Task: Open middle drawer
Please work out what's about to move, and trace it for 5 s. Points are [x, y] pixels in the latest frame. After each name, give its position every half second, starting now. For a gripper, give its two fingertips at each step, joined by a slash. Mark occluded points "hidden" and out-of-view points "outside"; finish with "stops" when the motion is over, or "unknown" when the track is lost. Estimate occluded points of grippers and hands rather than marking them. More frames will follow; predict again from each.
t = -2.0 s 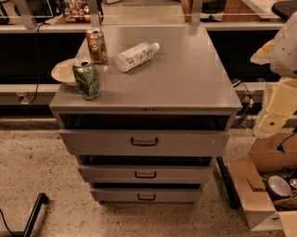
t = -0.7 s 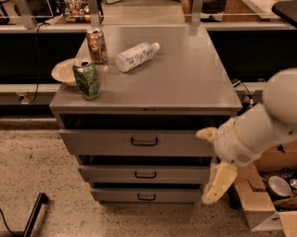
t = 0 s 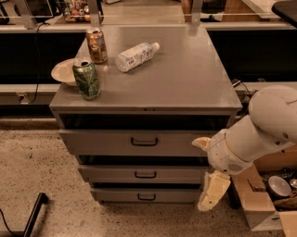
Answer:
white gripper with yellow fingers: [193, 143]/[201, 209] [191, 159]/[197, 226] [191, 160]/[195, 226] [188, 161]/[193, 223] [187, 165]/[191, 222] [187, 171]/[190, 224] [187, 169]/[188, 218] [185, 160]/[186, 207] [184, 159]/[184, 200] [183, 161]/[181, 193] [182, 169]/[181, 196]

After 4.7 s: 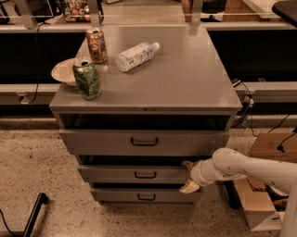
gray drawer with black handle: [146, 172] [145, 176] [145, 180] [145, 183] stops
white gripper with yellow fingers: [182, 162]/[181, 191] [181, 172]/[182, 199] [180, 183]/[183, 212] [180, 190]/[185, 223] [181, 189]/[189, 231] [183, 180]/[187, 218] [182, 177]/[184, 198] [180, 177]/[180, 181] [177, 178]/[177, 182] [176, 181]/[176, 186] [176, 188]/[177, 192]

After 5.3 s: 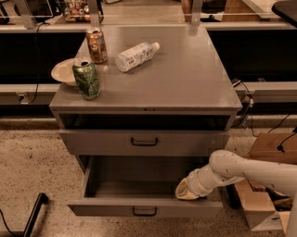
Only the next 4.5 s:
gray drawer with black handle: [145, 187] [145, 189] [145, 190] [145, 190] [145, 190] [145, 190] [145, 190] [145, 193] [145, 195] [145, 197]
white gripper with yellow fingers: [176, 193]/[177, 197] [176, 199]/[178, 203] [174, 201]/[176, 206] [170, 189]/[171, 193] [166, 186]/[167, 189] [163, 191]/[164, 195] [161, 196]/[163, 200] [160, 204]/[161, 208] [159, 212]/[161, 216] [158, 217]/[161, 222]

